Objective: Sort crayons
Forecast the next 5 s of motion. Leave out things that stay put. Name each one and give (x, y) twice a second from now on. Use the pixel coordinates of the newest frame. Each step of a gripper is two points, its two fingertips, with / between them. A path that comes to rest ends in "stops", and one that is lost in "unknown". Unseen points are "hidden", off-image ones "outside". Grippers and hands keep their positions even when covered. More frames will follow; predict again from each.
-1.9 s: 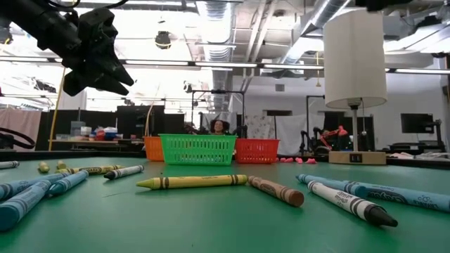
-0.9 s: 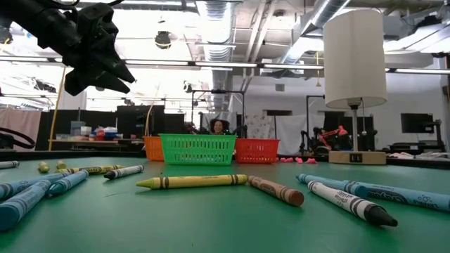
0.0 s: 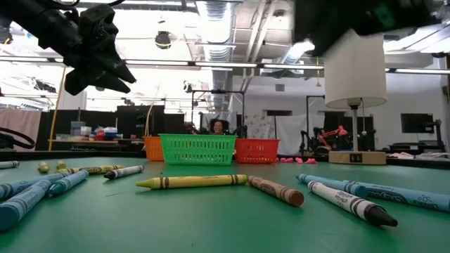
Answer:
black crayon with grey wrapper: (347, 202) (347, 202) (347, 202) (347, 202) (347, 202) (347, 202) (358, 199) (319, 185) (290, 169) (273, 152) (258, 118)
robot's right gripper: (302, 42)/(319, 59) (336, 108)/(352, 118) (333, 155)/(350, 162) (313, 137)/(334, 153) (306, 160)/(343, 180) (327, 203)/(360, 213) (341, 209)/(352, 211) (304, 187)/(305, 187) (291, 163)/(291, 163) (273, 157)/(273, 157) (255, 120)/(256, 120)

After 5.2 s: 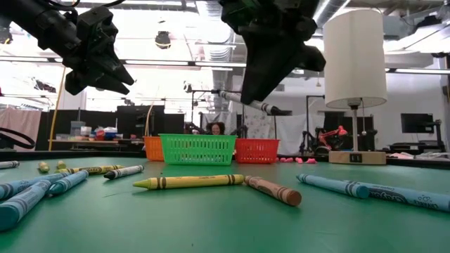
black crayon with grey wrapper: (252, 103) (231, 88) (203, 51) (206, 35) (207, 47) (200, 45) (193, 43) (210, 72) (215, 96) (215, 108) (216, 124)
robot's left gripper: (128, 90)/(132, 82) (123, 82)/(124, 71) (113, 74)/(113, 59) (111, 74)/(113, 58) (111, 74)/(113, 58) (122, 79)/(125, 65) (133, 81)/(138, 73) (134, 80)/(139, 74) (135, 85)/(141, 80) stops
robot's right gripper: (249, 104)/(250, 104) (217, 82)/(218, 82) (202, 51)/(202, 51) (206, 32)/(206, 32) (208, 50)/(208, 50) (206, 54)/(206, 54) (184, 24)/(184, 24) (209, 73)/(209, 73) (215, 97)/(215, 97) (216, 102)/(216, 102) (217, 123)/(217, 123)

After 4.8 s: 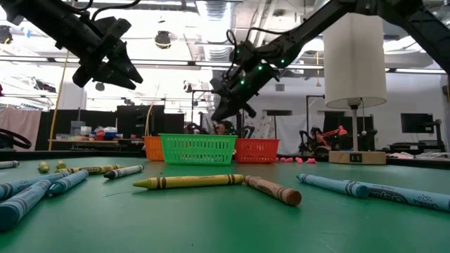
black crayon with grey wrapper: (214, 120) (219, 129) hidden hidden hidden hidden hidden hidden hidden hidden hidden
robot's left gripper: (135, 86)/(141, 81) (136, 86)/(141, 81) (136, 86)/(141, 81) (137, 86)/(138, 81) (136, 84)/(136, 77) (132, 83)/(133, 73) (130, 84)/(131, 73) (131, 84)/(133, 74) (128, 88)/(130, 78) (126, 90)/(129, 79) (124, 91)/(127, 81)
robot's right gripper: (213, 118)/(213, 118) (217, 126)/(219, 127) (211, 115)/(216, 119) (180, 70)/(183, 80) (217, 87)/(219, 94) (135, 28)/(140, 38) (145, 63)/(151, 70) (165, 93)/(176, 99) (160, 83)/(172, 91) (136, 121)/(151, 128) (135, 157)/(152, 161)

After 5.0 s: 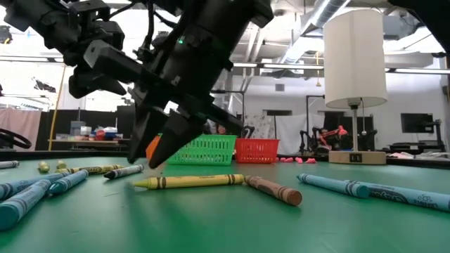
black crayon with grey wrapper: (124, 172) (125, 172) (134, 171) (157, 171) (165, 170) (167, 132) (177, 120) (198, 124) (215, 124) (219, 134) hidden
robot's left gripper: (124, 91)/(127, 81) (124, 92)/(127, 82) (126, 92)/(129, 83) (126, 92)/(129, 83) (126, 92)/(129, 83) (131, 89)/(134, 80) (137, 82)/(140, 72) (140, 84)/(143, 75) (141, 87)/(145, 80) (141, 87)/(145, 80) (133, 95)/(137, 90)
robot's right gripper: (135, 157)/(152, 161) (131, 160)/(148, 165) (133, 166)/(150, 171) (159, 175)/(175, 177) (180, 180)/(180, 180) (172, 135)/(172, 136) (178, 113)/(178, 113) (201, 122)/(201, 122) (218, 123)/(218, 123) (218, 133)/(220, 133) (212, 131)/(217, 132)

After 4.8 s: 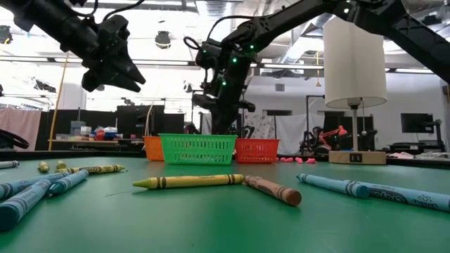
black crayon with grey wrapper: (6, 165) (6, 165) (6, 165) (6, 165) (6, 165) (6, 165) (6, 165) (6, 165) (9, 166) (12, 166) (17, 167)
robot's left gripper: (139, 89)/(143, 83) (127, 101)/(132, 96) (105, 116)/(109, 113) (74, 129)/(79, 127) (72, 130)/(77, 129) (73, 130)/(78, 129) (45, 136)/(49, 135) (29, 137)/(30, 136) (15, 149)/(15, 149) outside (12, 169)/(12, 169)
robot's right gripper: (215, 133)/(219, 133) (191, 116)/(196, 118) (158, 98)/(164, 102) (81, 72)/(92, 79) (81, 116)/(92, 119) (67, 132)/(80, 134) (70, 136)/(83, 138) (98, 103)/(109, 104) (182, 23)/(187, 26) outside (219, 3)/(223, 4)

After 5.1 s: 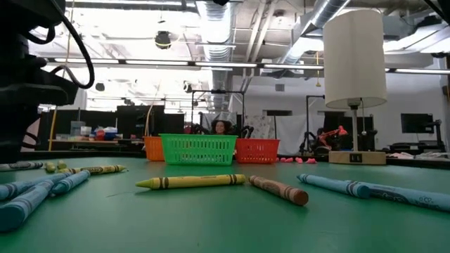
black crayon with grey wrapper: (18, 167) (85, 164) (88, 162) (90, 161) stops
yellow crayon: (50, 167) (148, 168) (153, 168) stops
yellow crayon: (62, 166) (235, 165) (368, 169) hidden hidden hidden hidden hidden hidden hidden hidden
robot's left gripper: (26, 163)/(26, 163) (88, 148)/(88, 148) (100, 134)/(100, 134) (82, 122)/(82, 122) (72, 141)/(72, 141) (91, 146)/(91, 146) (93, 146)/(93, 146) (96, 145)/(96, 145) (110, 139)/(110, 139) (111, 138)/(111, 138) (114, 137)/(114, 137)
robot's right gripper: (219, 3)/(223, 4) (219, 3)/(222, 4) (288, 105)/(291, 100) (348, 143)/(349, 139) (399, 146)/(399, 146) outside outside outside outside (439, 150)/(439, 150) (444, 160)/(444, 160)

